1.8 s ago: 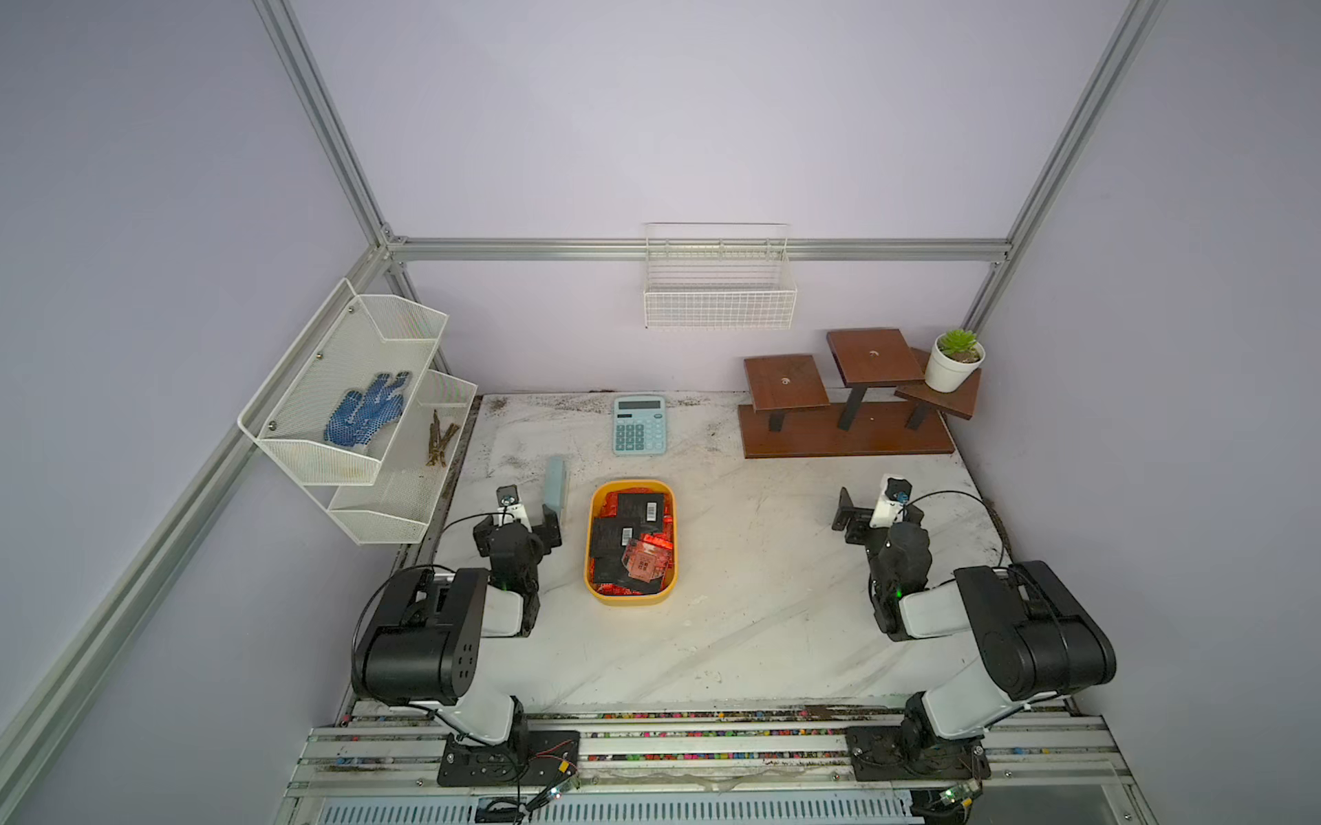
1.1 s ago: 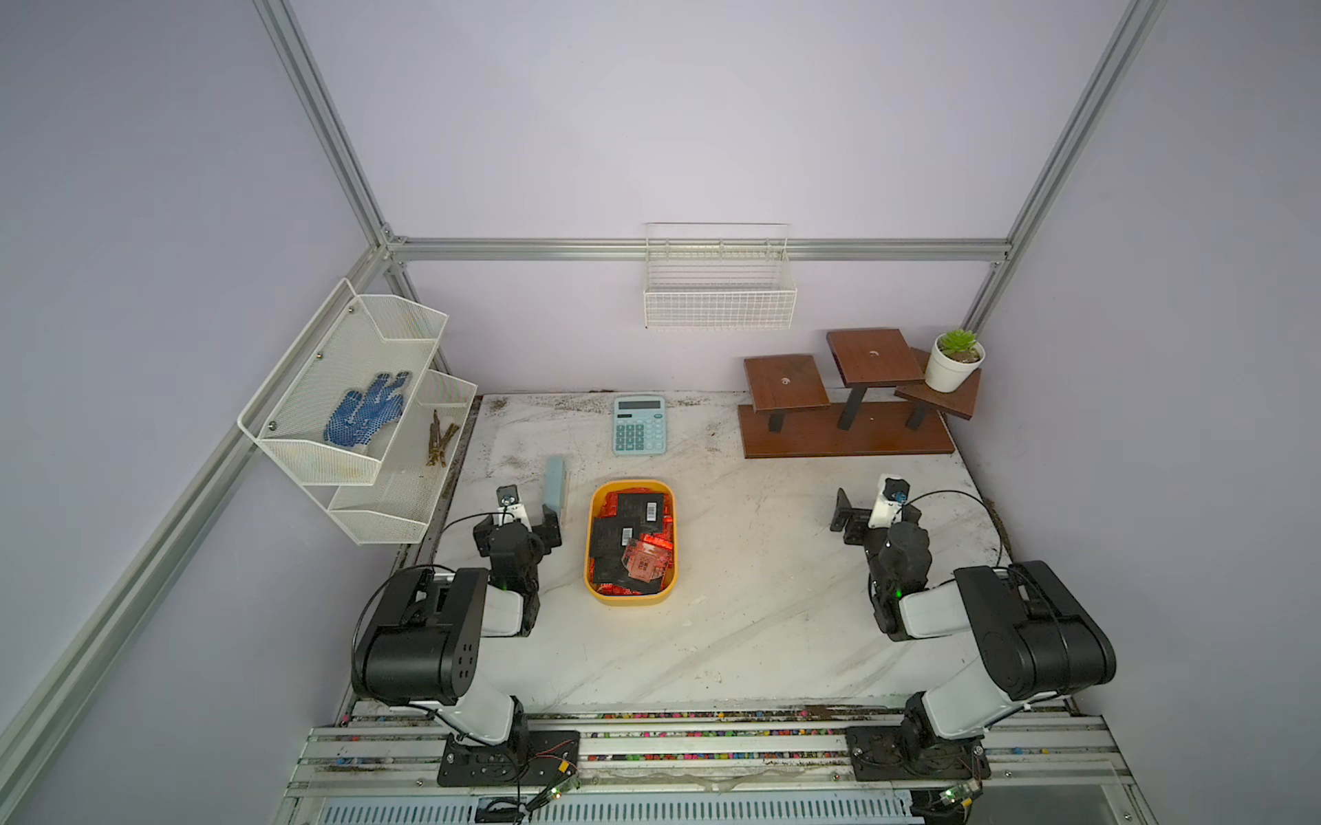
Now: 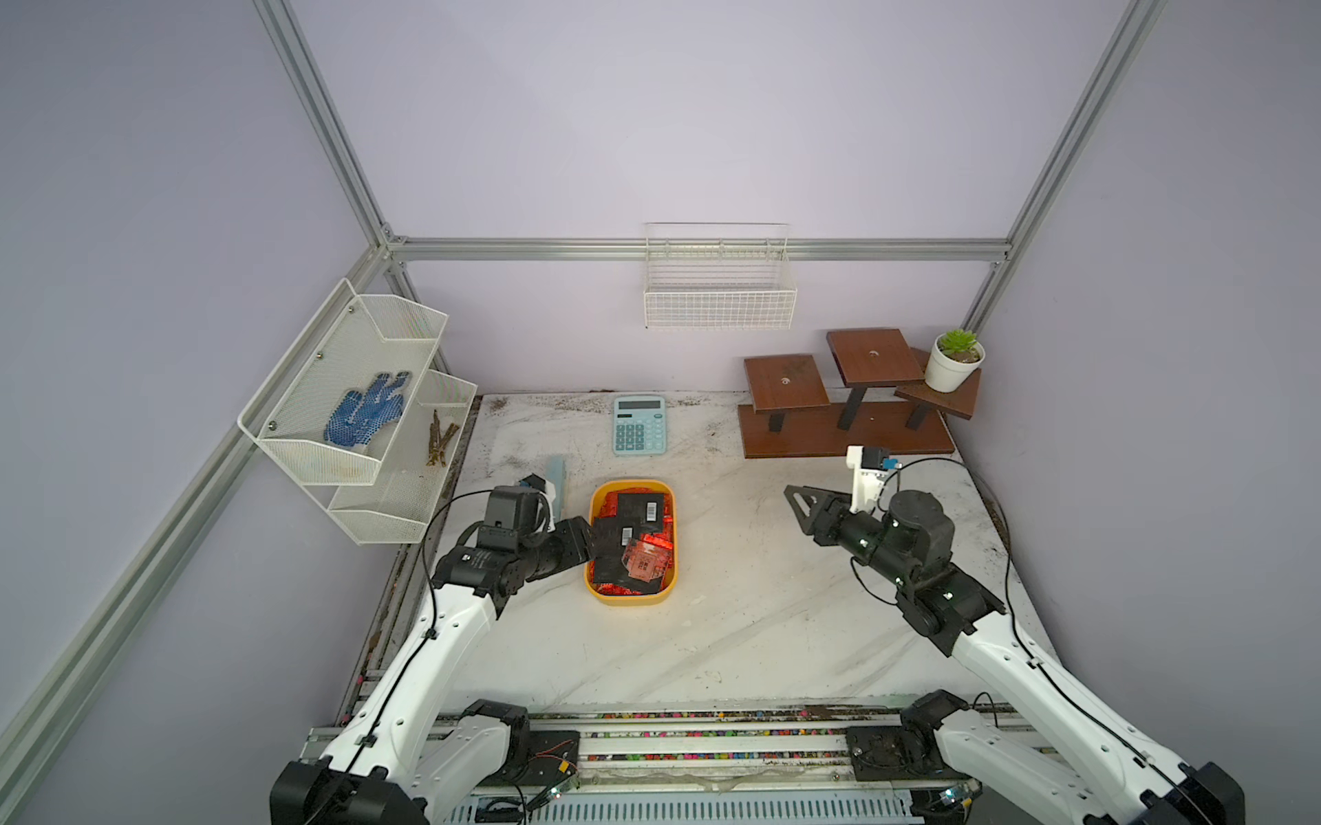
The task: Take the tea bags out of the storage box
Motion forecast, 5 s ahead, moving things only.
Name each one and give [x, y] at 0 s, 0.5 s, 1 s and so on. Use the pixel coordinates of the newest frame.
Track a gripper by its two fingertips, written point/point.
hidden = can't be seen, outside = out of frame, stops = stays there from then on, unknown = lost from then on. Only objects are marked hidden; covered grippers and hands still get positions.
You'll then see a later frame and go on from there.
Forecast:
red and black tea bag: [648, 559] [648, 559] [648, 559] [652, 557] [654, 555] [647, 555] [668, 538] [735, 510] [757, 499] stops
left gripper: [576, 518]/[597, 536] [611, 532]/[621, 558] [627, 536]/[632, 567] [631, 541]/[634, 570] [633, 547]/[635, 571] [628, 550]/[628, 560] [656, 527]/[656, 535] [726, 493]/[726, 500] [738, 468]/[743, 485] [722, 462]/[733, 486] [690, 430]/[702, 451]
right gripper: [786, 491]/[811, 489] [732, 540]/[751, 534] [714, 557]/[731, 549] [716, 553]/[733, 545] [721, 550]/[738, 542] [737, 547]/[757, 541] [781, 509]/[804, 506] [812, 502]/[837, 500] [825, 514]/[850, 511] [816, 521]/[840, 519] [749, 531]/[768, 523]

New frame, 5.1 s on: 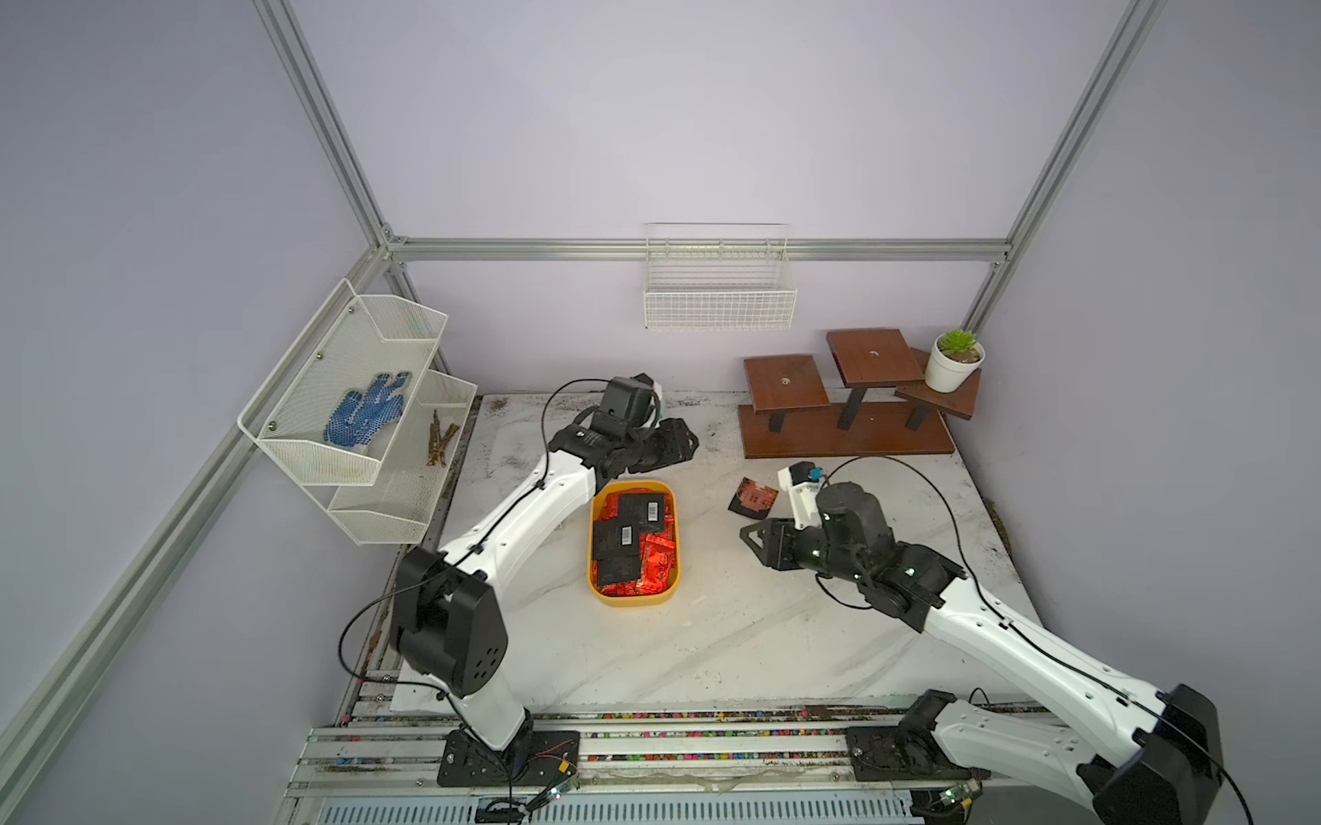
left gripper: [685, 425]/[698, 445] [587, 502]/[605, 523] [567, 539]/[586, 557] [564, 549]/[582, 565] stops
right gripper: [739, 532]/[757, 524] [658, 538]/[668, 522] [618, 551]/[632, 530] [612, 559]/[626, 538] [610, 559]/[626, 540] [615, 556]/[630, 537] [620, 552]/[635, 533] [621, 549]/[634, 532] stops

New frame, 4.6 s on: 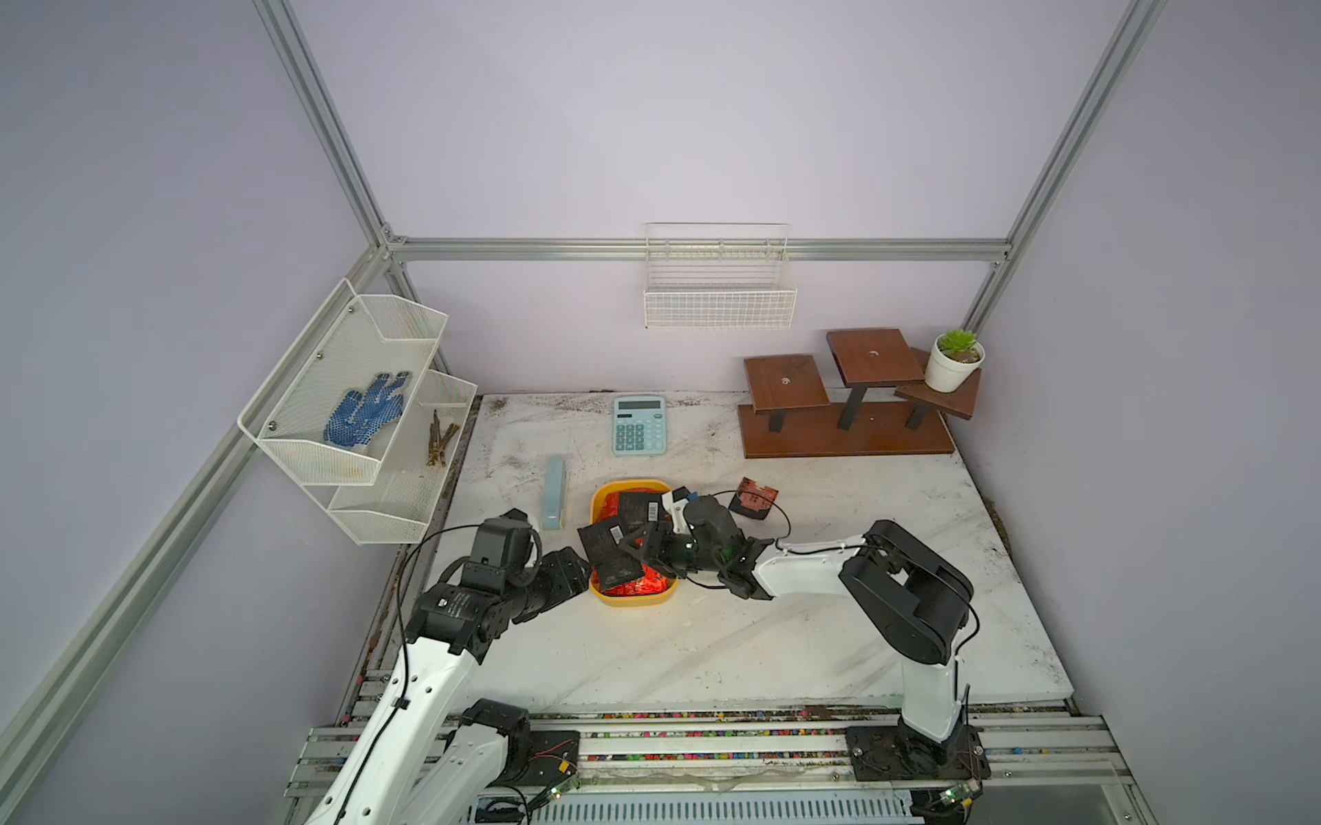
black tea bag: [603, 538] [600, 538] [597, 537] [594, 536] [611, 503] [735, 466] [803, 474] [805, 492] [813, 497] hidden [813, 497]
left gripper: [572, 549]/[590, 565] [572, 550]/[591, 567] [573, 552]/[592, 570] [574, 553]/[592, 571] [576, 544]/[597, 561] [599, 532]/[617, 551] [627, 530]/[648, 559] [627, 529]/[648, 559] [621, 527]/[641, 559] [598, 531]/[615, 557] [585, 529]/[603, 555]
right gripper: [619, 544]/[630, 532] [617, 541]/[625, 531] [615, 537]/[621, 529] [613, 534]/[617, 528] [627, 503]/[630, 497] [751, 468]/[755, 462] [818, 473]/[822, 469] [823, 493]/[827, 486] [824, 503]/[827, 485] [773, 509]/[786, 492] [680, 548]/[695, 529]

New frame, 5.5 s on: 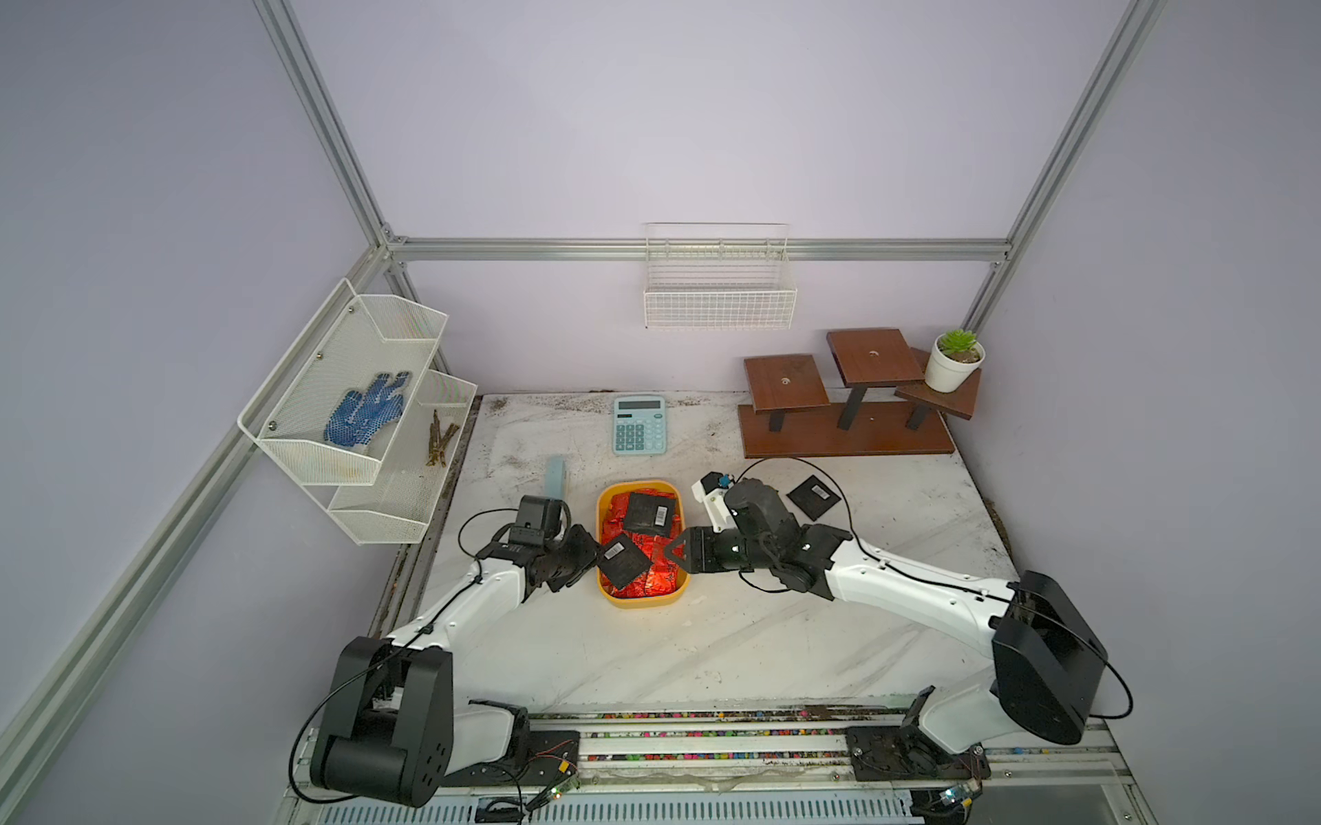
black tea bag: [623, 559] [623, 561] [621, 567] [611, 575] [636, 555] [726, 542] [767, 557] stops
left gripper: [584, 528]/[603, 555] [597, 547]/[603, 555] [594, 553]/[599, 559] [586, 561]/[588, 567] [621, 530]/[623, 536] [716, 511]/[718, 517] [761, 519]/[762, 531] [745, 495]/[753, 526] [731, 476]/[739, 507] [638, 483]/[642, 511] [633, 487]/[637, 516]
right gripper: [665, 553]/[679, 534] [679, 544]/[694, 528] [679, 544]/[694, 528] [685, 544]/[700, 528] [753, 497]/[774, 487] [809, 495]/[832, 487] [831, 503]/[854, 497] [826, 511]/[848, 505] [807, 518]/[828, 507] [751, 528]/[770, 516] [745, 528]/[764, 515]

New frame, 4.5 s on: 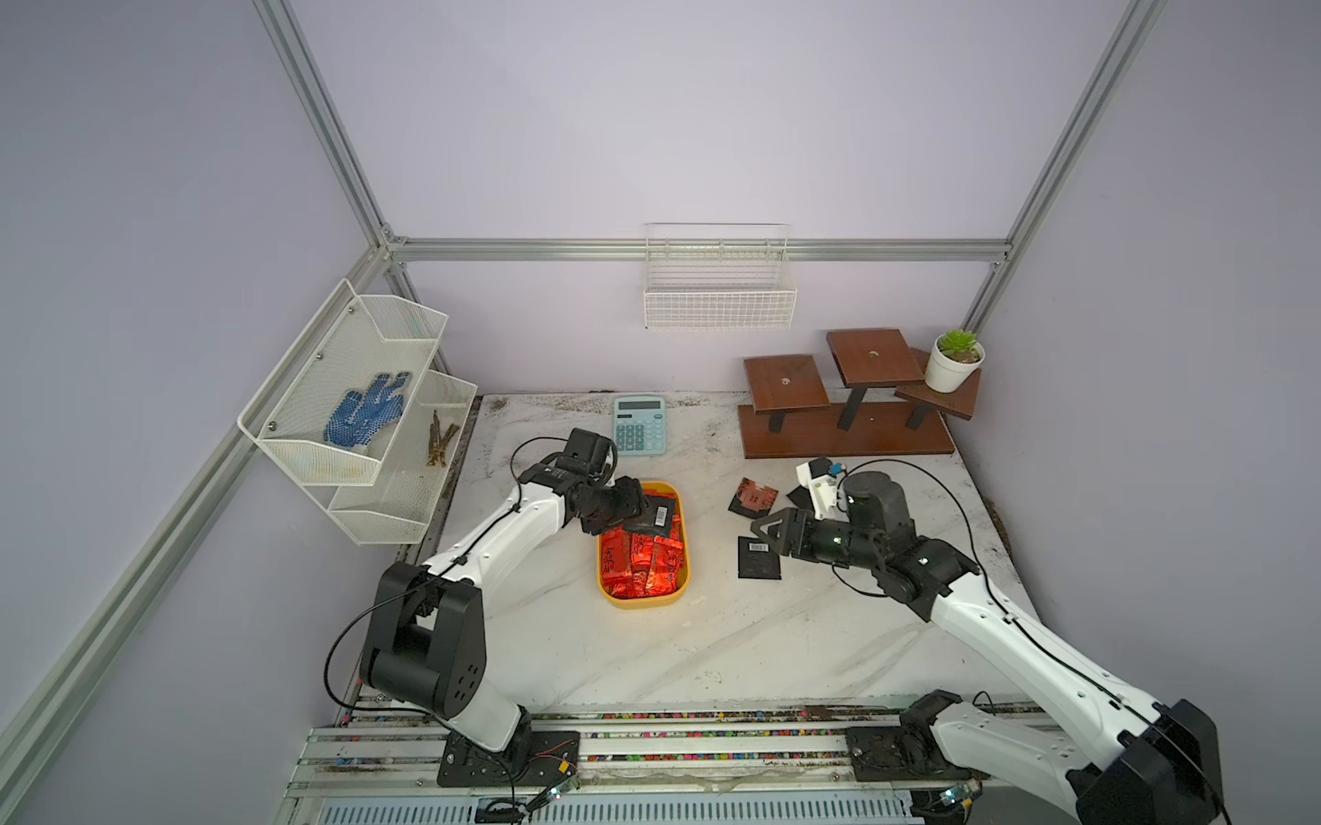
left gripper: [638, 483]/[642, 511] [633, 487]/[637, 516] [627, 491]/[632, 520] [628, 503]/[631, 519] [627, 502]/[629, 510] [649, 478]/[658, 495] [650, 469]/[662, 493] [625, 474]/[634, 501] [627, 478]/[636, 505] stops
right gripper: [751, 528]/[770, 516] [745, 528]/[764, 515] [739, 528]/[758, 514] [738, 528]/[757, 514] [741, 527]/[760, 514] [778, 505]/[798, 495] [771, 507]/[790, 497] [720, 534]/[737, 520] [675, 518]/[687, 497] [669, 524]/[677, 501] [669, 524]/[677, 501]

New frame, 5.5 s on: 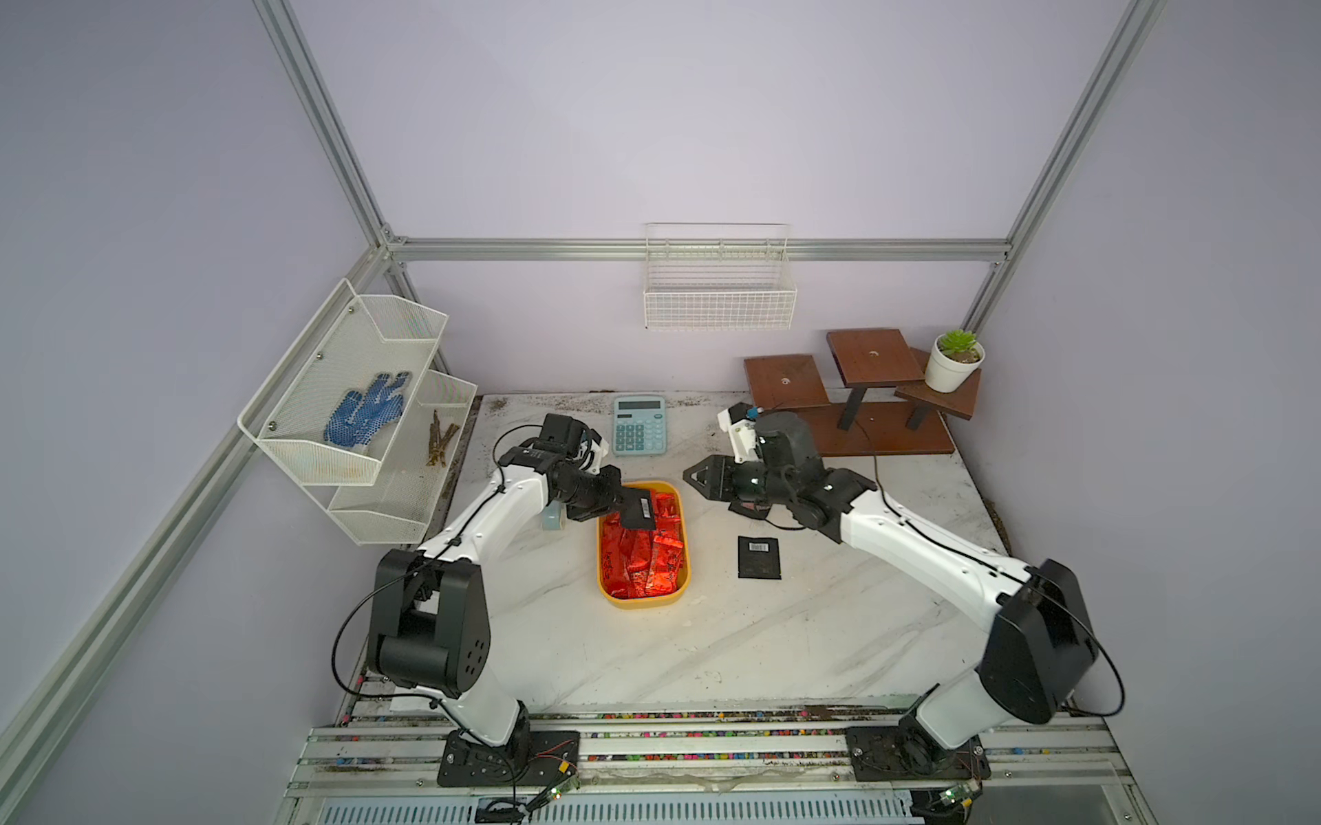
black tea bag: [636, 507] [644, 509] [648, 530] [648, 536] [652, 536] [671, 514] [748, 541] [815, 565] stops
left gripper: [621, 493]/[623, 499] [623, 495]/[625, 501] [629, 511]/[629, 521] [627, 518]/[627, 527] [630, 519]/[630, 527] [654, 495]/[654, 503] [735, 519]/[732, 527] [801, 536]/[795, 549] [795, 507]/[787, 528] [740, 480]/[748, 501] [613, 516]/[625, 540]
right gripper: [683, 476]/[702, 462] [751, 487]/[770, 476] [742, 503]/[760, 490] [739, 505]/[758, 492] [743, 505]/[762, 492] [774, 493]/[795, 485] [810, 502]/[831, 496] [838, 509]/[861, 505] [830, 516]/[852, 510] [796, 523]/[816, 514] [698, 540]/[714, 524]

